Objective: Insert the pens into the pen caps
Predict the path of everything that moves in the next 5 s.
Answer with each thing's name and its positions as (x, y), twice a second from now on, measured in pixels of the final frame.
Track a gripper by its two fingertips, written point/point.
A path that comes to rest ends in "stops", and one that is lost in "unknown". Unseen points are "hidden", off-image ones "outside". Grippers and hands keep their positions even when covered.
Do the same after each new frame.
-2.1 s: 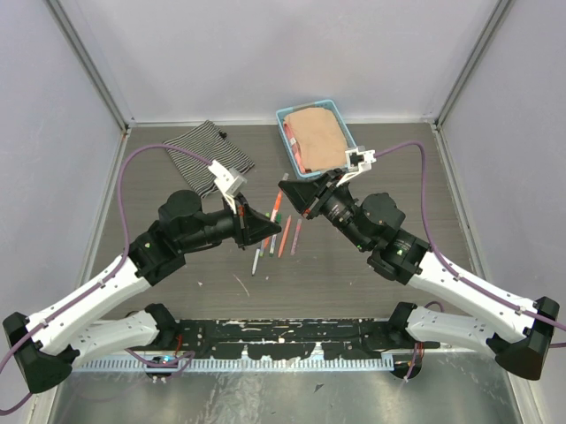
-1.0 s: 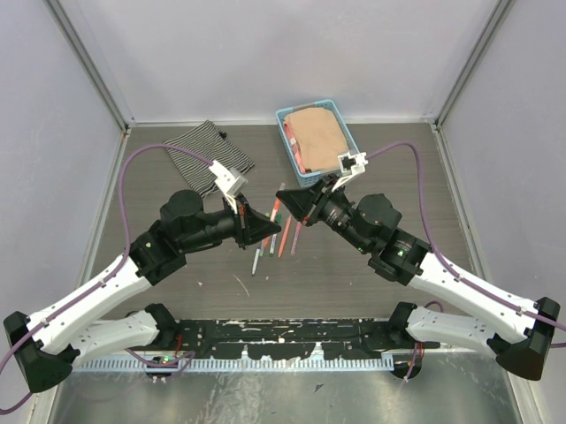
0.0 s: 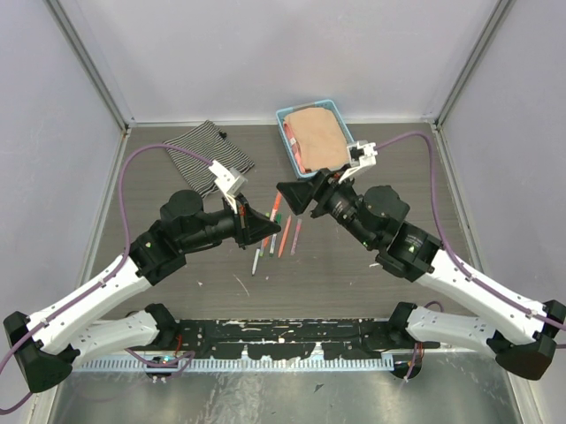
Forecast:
orange highlighter pen: (273, 218) (273, 218) (274, 219) (275, 221) (278, 222) (278, 226) (277, 230) (275, 235) (276, 215) (269, 216) (268, 217)
robot's left gripper: (279, 225)/(279, 225) (279, 225)/(279, 225) (279, 226)/(279, 226) (280, 228)/(280, 228) (284, 226)/(284, 226) (283, 231)/(283, 231) (282, 235)/(282, 235) (279, 240)/(279, 240) (283, 222)/(283, 222) (275, 222)/(275, 222) (275, 223)/(275, 223)
robot's right gripper: (280, 183)/(298, 179) (272, 182)/(286, 181) (275, 183)/(278, 183) (277, 189)/(279, 188) (281, 190)/(284, 190) (280, 197)/(283, 196) (278, 202)/(281, 202) (278, 210)/(281, 210) (280, 215)/(290, 212) (308, 196)/(324, 191) (273, 213)/(285, 208)

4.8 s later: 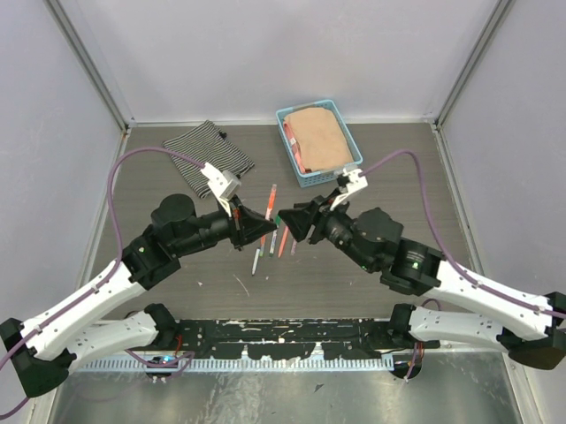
orange highlighter pen: (268, 216) (269, 217) (269, 219) (269, 221) (270, 224) (272, 226) (279, 227) (287, 228) (289, 233) (290, 238) (291, 234)
translucent pen cap: (273, 190) (274, 192) (275, 193) (276, 195) (277, 198) (273, 205) (258, 220) (244, 236) (241, 239) stops
robot's left gripper: (275, 223)/(275, 223) (276, 224)/(276, 224) (276, 226)/(276, 226) (276, 228)/(276, 228) (277, 232)/(277, 232) (276, 232)/(276, 232) (267, 229)/(274, 239) (231, 211)/(245, 219) (244, 203)/(259, 212) (277, 215)/(292, 224) (289, 217)/(303, 224)
robot's right gripper: (280, 210)/(294, 204) (270, 209)/(279, 205) (266, 211)/(272, 208) (266, 211)/(271, 209) (265, 210)/(271, 207) (267, 211)/(271, 209) (276, 209)/(278, 208) (285, 220)/(287, 216) (283, 249)/(283, 246) (282, 249)/(280, 247) (283, 242)/(280, 241)

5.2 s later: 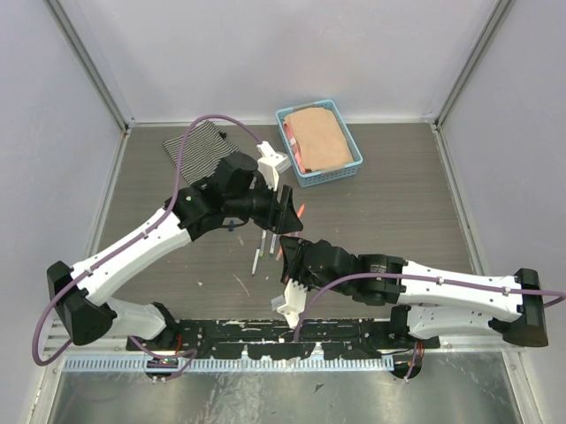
orange highlighter pen: (291, 231) (292, 229) (289, 226) (262, 209) (234, 215) (207, 215) (190, 225) (186, 231) stops
robot's left gripper: (289, 219)/(302, 226) (297, 227)/(298, 228) (297, 225)/(297, 225) (267, 204)/(267, 204) (238, 211)/(238, 211) (210, 210)/(210, 210) (189, 221)/(189, 221) stops
robot's right gripper: (283, 240)/(281, 239) (283, 238)/(281, 236) (289, 244)/(279, 238) (287, 250)/(280, 238) (264, 253)/(273, 231) (249, 249)/(271, 234) (243, 238)/(260, 231) (233, 240)/(246, 233) (237, 242)/(246, 237) stops

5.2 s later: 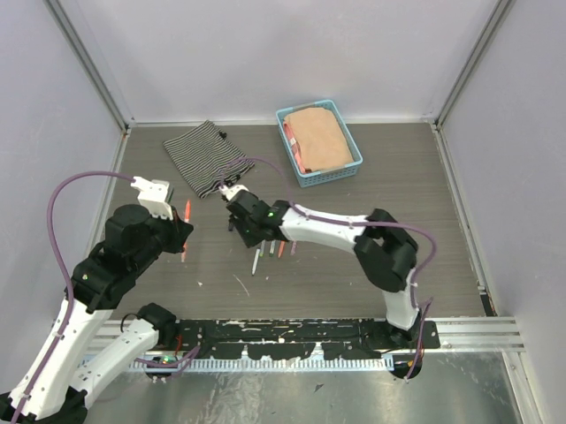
robot's left gripper: (189, 225)/(189, 225) (192, 223)/(192, 223) (193, 223)/(193, 223) (192, 220)/(192, 220) (193, 220)/(193, 220) stops
robot's right gripper: (247, 240)/(250, 238) (289, 267)/(292, 264) (285, 285)/(287, 281) (276, 291)/(284, 278) (286, 293)/(298, 280) (294, 285)/(307, 274) (298, 277)/(311, 266) (297, 263)/(315, 258) (281, 259)/(301, 266) (281, 268)/(298, 276) (283, 272)/(294, 277)

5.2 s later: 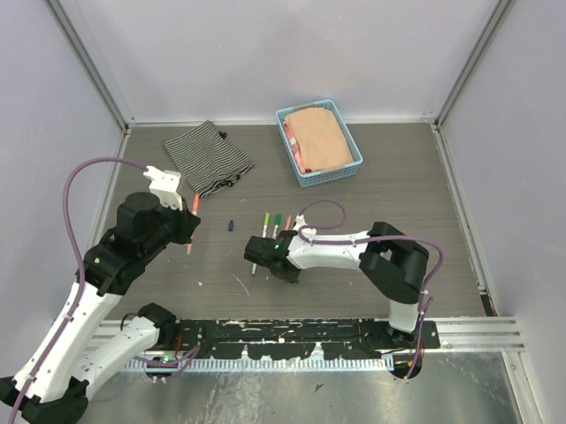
orange highlighter pen: (193, 223) (193, 223) (194, 223) (194, 223) (194, 223) (194, 223) (194, 223) (195, 224) (209, 225) (243, 225) (276, 226)
translucent pen cap: hidden hidden hidden hidden (317, 255) (318, 253) (318, 252) (318, 252) hidden hidden (311, 193)
robot's left gripper: (196, 218)/(196, 218) (196, 218)/(196, 218) (197, 218)/(197, 218) (197, 218)/(197, 218) (197, 218)/(197, 218) (197, 218)/(197, 218) (197, 218)/(197, 218) (197, 218)/(197, 218) (210, 220)/(210, 220) (254, 220)/(254, 220) (283, 223)/(283, 223)
robot's right gripper: (286, 273)/(291, 275) (306, 268)/(311, 269) (319, 247)/(323, 247) (316, 246)/(322, 246) (314, 248)/(324, 248) (319, 250)/(327, 250) (319, 250)/(326, 249) (320, 249)/(323, 249) (320, 233)/(324, 233) (310, 208)/(313, 208) (310, 194)/(312, 193)

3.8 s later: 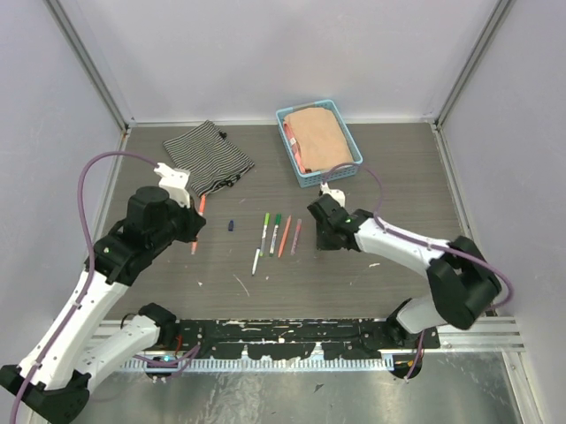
orange highlighter pen: (198, 224) (231, 225) (265, 226) (282, 226) (286, 226) stops
robot's left gripper: (202, 219)/(202, 219) (232, 215)/(232, 215) (278, 225)/(278, 225) (289, 221)/(289, 221) (292, 223)/(292, 223) stops
robot's right gripper: (322, 245)/(325, 245) (314, 214)/(317, 214) (309, 198)/(312, 197) (308, 188)/(310, 187) (305, 186)/(306, 186) (303, 186)/(305, 186) (302, 188)/(303, 188) stops

